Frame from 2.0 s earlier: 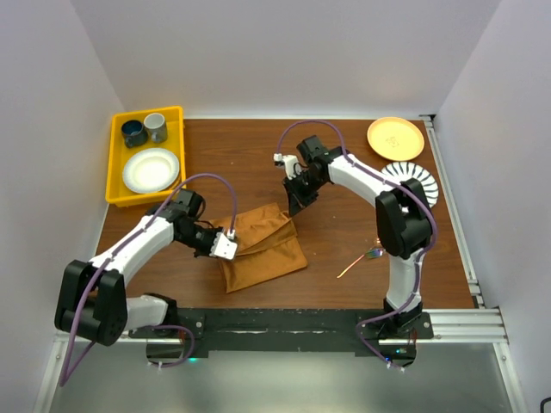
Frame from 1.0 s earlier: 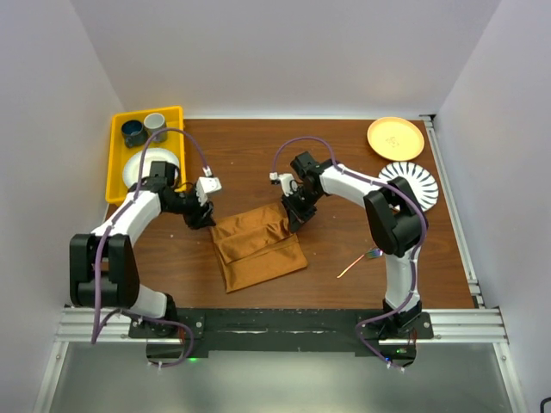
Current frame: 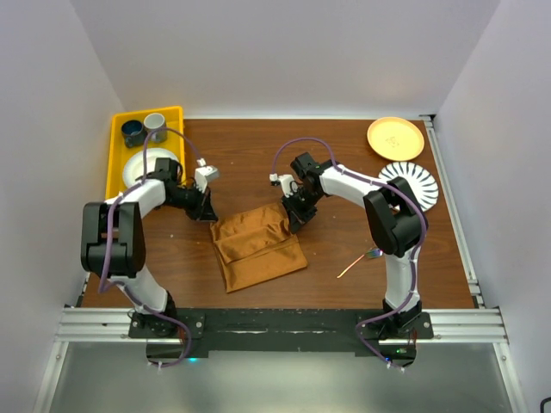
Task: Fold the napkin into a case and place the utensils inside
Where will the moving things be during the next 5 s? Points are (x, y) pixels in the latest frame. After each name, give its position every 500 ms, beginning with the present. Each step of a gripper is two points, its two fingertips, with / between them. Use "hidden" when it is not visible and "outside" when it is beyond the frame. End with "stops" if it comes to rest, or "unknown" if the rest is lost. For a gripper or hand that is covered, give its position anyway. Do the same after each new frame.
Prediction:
brown cloth napkin: (259, 246) (262, 254) (263, 258) (263, 260) (264, 263) (264, 265) (263, 266) (263, 266) (263, 266) (265, 267) (268, 266)
robot's left gripper: (218, 218)/(218, 218) (230, 247)/(230, 247) (225, 261)/(225, 261) (228, 258)/(228, 258) (232, 266)/(232, 266) (222, 229)/(224, 240) (217, 238)/(219, 248) (216, 242)/(215, 251) (222, 251)/(221, 253) (229, 265)/(228, 266) (234, 268)/(233, 271)
robot's right gripper: (293, 232)/(293, 232) (293, 233)/(294, 233) (295, 237)/(299, 234) (284, 225)/(291, 220) (270, 237)/(277, 232) (274, 244)/(280, 240) stops

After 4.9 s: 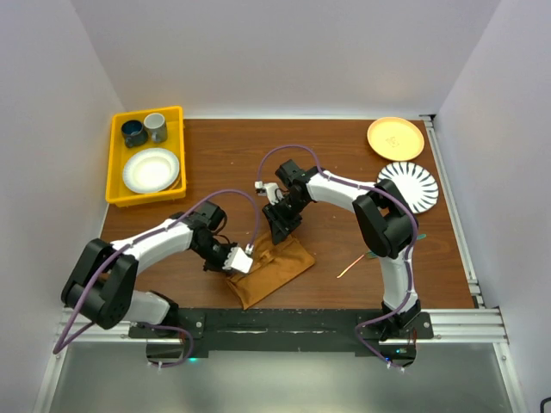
brown cloth napkin: (268, 268) (269, 261) (270, 255) stops
robot's left gripper: (233, 270)/(231, 274) (237, 250)/(235, 254) (237, 243)/(233, 250) (235, 244)/(232, 248) (234, 240)/(228, 250) (223, 219)/(223, 222) (234, 237)/(234, 237) (235, 244)/(235, 244) stops
robot's right gripper: (275, 244)/(280, 240) (290, 236)/(297, 233) (261, 219)/(266, 218) (233, 232)/(235, 232) (232, 236)/(234, 236) (232, 236)/(234, 236) (232, 236)/(234, 236) (232, 236)/(234, 236) (231, 236)/(235, 236) (262, 204)/(271, 201) (269, 264)/(270, 246)

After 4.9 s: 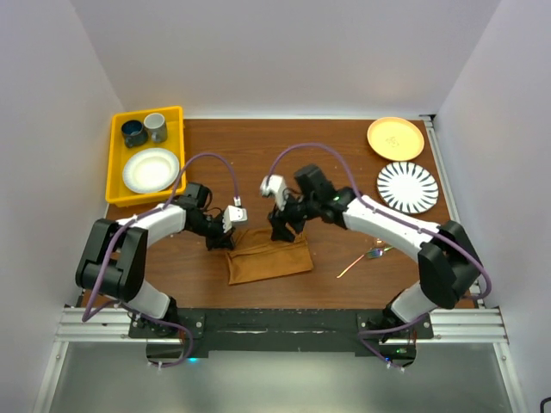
brown cloth napkin: (269, 255) (269, 255) (269, 255) (269, 254) (267, 251) (265, 250) (264, 246) (263, 242) (262, 238) stops
robot's right gripper: (271, 239)/(277, 223) (292, 273)/(290, 254) (290, 278)/(287, 262) (282, 269)/(282, 269) (284, 260)/(284, 259) (278, 253)/(278, 252) (280, 251)/(280, 250) (282, 240)/(282, 239) (275, 230)/(275, 230) (267, 227)/(267, 226) (262, 226)/(263, 226)

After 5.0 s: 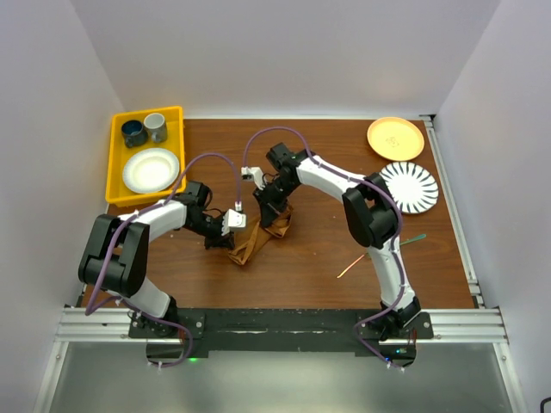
brown cloth napkin: (261, 234) (258, 234) (255, 235) (255, 235) (255, 234) (255, 233) (258, 233) (261, 235) (264, 235) (267, 235) (264, 251)
robot's left gripper: (233, 247)/(233, 247) (232, 248)/(232, 248) (232, 223)/(233, 241) (244, 224)/(249, 246) (248, 240)/(251, 251) (245, 237)/(245, 237) (240, 237)/(240, 237) (240, 240)/(240, 240) (245, 239)/(245, 239) (244, 240)/(244, 240) (240, 254)/(240, 254)
robot's right gripper: (263, 226)/(263, 226) (261, 229)/(261, 229) (261, 230)/(261, 230) (260, 230)/(260, 230) (260, 230)/(260, 230) (260, 231)/(260, 231) (260, 232)/(261, 232) (277, 219)/(285, 215) (289, 217)/(297, 199) (288, 220)/(292, 215) (295, 250)/(299, 242)

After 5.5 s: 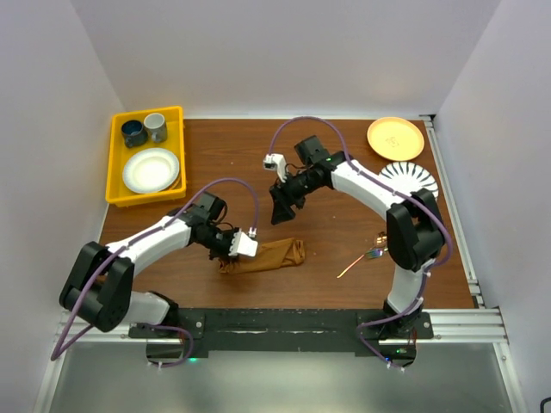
robot's left gripper: (238, 256)/(238, 256) (239, 257)/(239, 257) (239, 256)/(239, 256) (239, 256)/(239, 256) (239, 256)/(239, 256) (235, 234)/(233, 246) (230, 247)/(226, 263) (235, 247)/(232, 263) (237, 255)/(235, 264) (237, 260)/(237, 260) (238, 260)/(238, 260)
robot's right gripper: (272, 223)/(277, 211) (248, 246)/(252, 235) (246, 253)/(250, 243) (245, 256)/(249, 248) (250, 259)/(251, 257) (252, 260)/(252, 260) (253, 260)/(253, 260) (254, 259)/(254, 259) (254, 259)/(254, 258) (254, 259)/(255, 257) (254, 249)/(256, 246)

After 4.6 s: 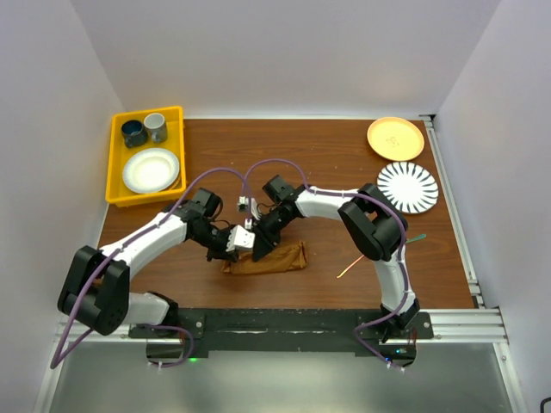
robot's left gripper: (237, 260)/(237, 260) (237, 260)/(237, 260) (239, 261)/(239, 261) (247, 258)/(247, 258) (248, 261)/(248, 261) (246, 258)/(246, 258) (246, 260)/(246, 260) (246, 258)/(246, 258) (247, 257)/(247, 257) (247, 257)/(247, 257) (245, 246)/(243, 257)
robot's right gripper: (254, 260)/(255, 257) (254, 247)/(256, 244) (249, 247)/(249, 246) (251, 252)/(251, 252) (253, 244)/(256, 239) (257, 246)/(261, 233) (255, 249)/(254, 230) (257, 256)/(252, 233) (253, 261)/(250, 242) (252, 261)/(251, 253) (252, 259)/(252, 258)

